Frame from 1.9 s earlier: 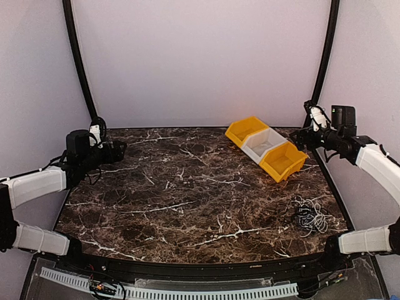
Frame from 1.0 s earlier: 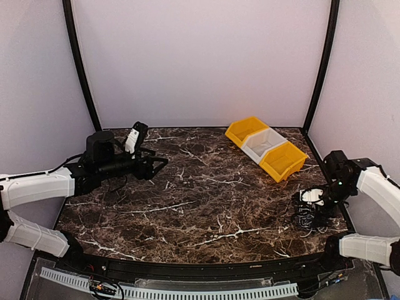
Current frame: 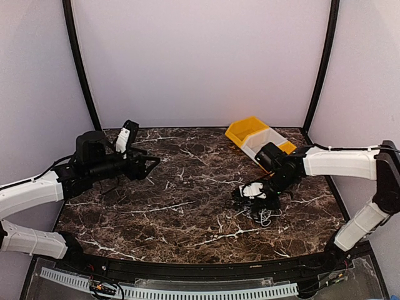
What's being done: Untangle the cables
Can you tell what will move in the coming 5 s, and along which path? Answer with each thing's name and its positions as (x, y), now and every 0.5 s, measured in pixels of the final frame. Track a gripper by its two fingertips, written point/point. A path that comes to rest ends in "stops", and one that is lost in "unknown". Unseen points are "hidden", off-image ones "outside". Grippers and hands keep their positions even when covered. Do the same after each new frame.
white cable: (262, 211) (209, 197) (201, 195) (201, 195) (201, 195) (202, 194) (202, 188) (202, 166) (211, 124) (227, 114) (232, 131)
white cable: (259, 209) (203, 196) (196, 194) (196, 194) (196, 194) (196, 194) (197, 194) (197, 193) (197, 191) (192, 191) (182, 194)
white cable: (262, 214) (208, 200) (200, 198) (200, 198) (200, 198) (200, 198) (199, 198) (198, 196) (198, 193) (193, 193) (183, 197)
black cable bundle: (255, 209) (200, 196) (193, 194) (193, 194) (193, 194) (193, 194) (195, 194) (195, 194) (195, 193) (189, 194) (177, 197)
robot's left gripper: (147, 153)/(160, 160) (138, 157)/(152, 164) (152, 168)/(164, 174) (167, 173)/(179, 180) (169, 173)/(181, 181) (181, 180)/(192, 191) (194, 180)/(206, 190) (204, 174)/(211, 179) (202, 179)/(208, 183) (184, 182)/(192, 189) (168, 185)/(177, 192)
robot's right gripper: (252, 210)/(252, 208) (201, 195)/(199, 181) (233, 176)/(235, 168) (226, 192)/(227, 185) (217, 198)/(217, 195) (213, 191)/(213, 191) (209, 180)/(209, 180) (201, 121)/(201, 121) (226, 73)/(226, 73) (273, 45)/(273, 45) (273, 87)/(272, 87)

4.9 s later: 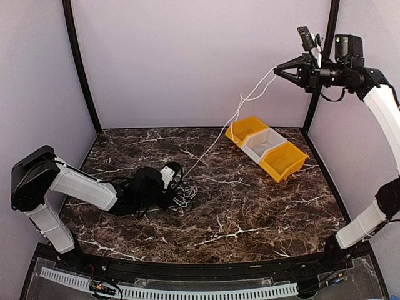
white cable: (233, 121) (230, 198) (230, 199) (230, 199) (230, 199) (224, 194) (216, 187) (211, 172) (234, 136) (243, 140) (253, 122)
black cable bundle: (177, 197) (173, 197) (173, 197) (173, 197) (173, 197) (174, 197) (174, 196) (173, 196) (169, 198) stops
robot's left gripper: (168, 185)/(177, 192) (169, 185)/(176, 191) (171, 185)/(178, 190) (171, 187)/(178, 191) (170, 188)/(177, 192) (170, 188)/(177, 192) (172, 188)/(179, 193) (173, 192)/(176, 194) (164, 198)/(169, 201) (155, 191)/(166, 197) (147, 181)/(163, 188)
robot's right gripper: (275, 71)/(275, 71) (267, 192)/(267, 191) (237, 189)/(237, 178) (197, 194)/(196, 184) (188, 193)/(188, 187) (185, 191)/(185, 190) (182, 161)/(182, 161) (193, 148)/(193, 147) (249, 61)/(249, 61) (249, 86)/(249, 86) (257, 84)/(257, 84)

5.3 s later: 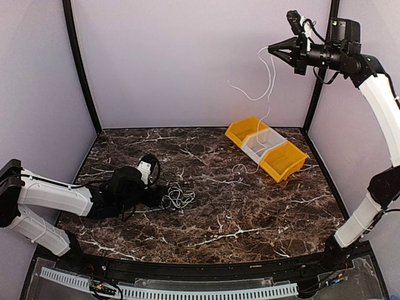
white cable: (259, 112) (280, 97) (302, 81) (296, 100) (294, 135) (287, 152) (285, 158) stops
robot's left gripper: (149, 181)/(166, 187) (145, 181)/(162, 187) (145, 182)/(162, 188) (146, 183)/(163, 189) (147, 184)/(164, 190) (149, 185)/(166, 191) (151, 186)/(168, 192) (152, 186)/(168, 192) stops
robot's right gripper: (269, 49)/(269, 49) (298, 28)/(298, 27) (310, 24)/(310, 24) (307, 44)/(307, 44) (298, 94)/(298, 93) (292, 129)/(292, 129) (287, 145)/(287, 145) (274, 146)/(274, 146) (277, 144)/(277, 144) (285, 156)/(285, 156) (288, 156)/(289, 156)

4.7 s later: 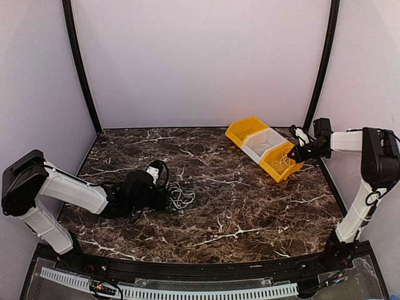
white cable: (177, 196) (177, 196) (176, 196) (176, 196) (176, 196) (176, 196) (175, 197) (174, 197) (173, 196) (168, 190) (166, 183)
robot's left gripper: (155, 188)/(170, 193) (153, 183)/(169, 189) (142, 165)/(160, 169) (142, 187)/(158, 187) (152, 172)/(168, 169) (155, 172)/(169, 170) (154, 166)/(167, 163) (149, 166)/(162, 164) (147, 171)/(160, 169) (135, 160)/(146, 161) (149, 169)/(160, 176)
robot's right gripper: (289, 155)/(289, 155) (287, 154)/(291, 153) (295, 128)/(301, 123) (282, 163)/(286, 156) (258, 169)/(259, 163) (209, 186)/(209, 181) (183, 203)/(183, 197) (178, 204)/(177, 199) (176, 194)/(176, 193) (163, 166)/(163, 166) (160, 159)/(160, 159)

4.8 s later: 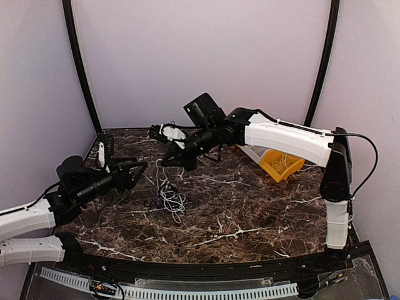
white cable: (167, 189) (166, 176) (168, 159) (185, 155) (202, 178) (203, 180) (198, 163) (198, 159) (192, 147) (186, 145) (181, 149)
white cable: (173, 202) (178, 202) (181, 201) (182, 202) (183, 202) (184, 202) (184, 202) (184, 202) (183, 200) (184, 195) (186, 193)
black cable bundle: (166, 196) (168, 196) (170, 195) (172, 195) (174, 196) (175, 197) (174, 197) (174, 197) (175, 194) (175, 187) (178, 186)
robot's left gripper: (136, 159)/(147, 164) (161, 173)/(171, 180) (169, 181)/(176, 187) (172, 185)/(176, 189) (167, 179)/(170, 182) (174, 167)/(185, 176) (191, 159)/(200, 167) (196, 155)/(201, 160) (191, 144)/(191, 145) (166, 104)/(166, 104) (173, 138)/(173, 138)
robot's right gripper: (162, 164)/(162, 164) (159, 158)/(159, 158) (167, 120)/(167, 120) (192, 101)/(192, 101) (232, 171)/(232, 171) (230, 161)/(230, 161) (213, 125)/(213, 125) (213, 128)/(213, 127) (213, 137)/(213, 137) (213, 141)/(213, 141) (214, 149)/(214, 149)

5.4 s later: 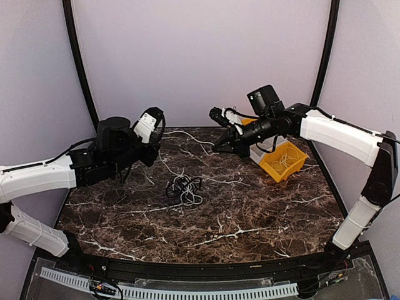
white cable: (178, 151) (170, 150) (166, 127) (153, 121) (138, 114) (140, 124) (167, 161) (177, 169) (182, 163) (192, 147) (201, 135)
black cable bundle: (181, 187) (179, 186) (177, 181) (180, 185) (182, 189) (184, 192) stops
robot's left gripper: (160, 136)/(160, 137) (163, 116)/(163, 116) (165, 91)/(165, 92) (156, 109)/(156, 110) (144, 101)/(144, 101) (140, 94)/(140, 94) (168, 132)/(168, 133) (173, 144)/(173, 144) (175, 140)/(175, 141) (170, 137)/(183, 144) (158, 139)/(177, 148)
robot's right gripper: (213, 150)/(213, 150) (212, 158)/(213, 150) (205, 152)/(207, 140) (185, 178)/(187, 166) (183, 182)/(183, 182) (195, 184)/(196, 174) (203, 146)/(203, 134) (187, 148)/(188, 136) (179, 150)/(182, 139) (184, 139)/(184, 139) (239, 107)/(239, 107)

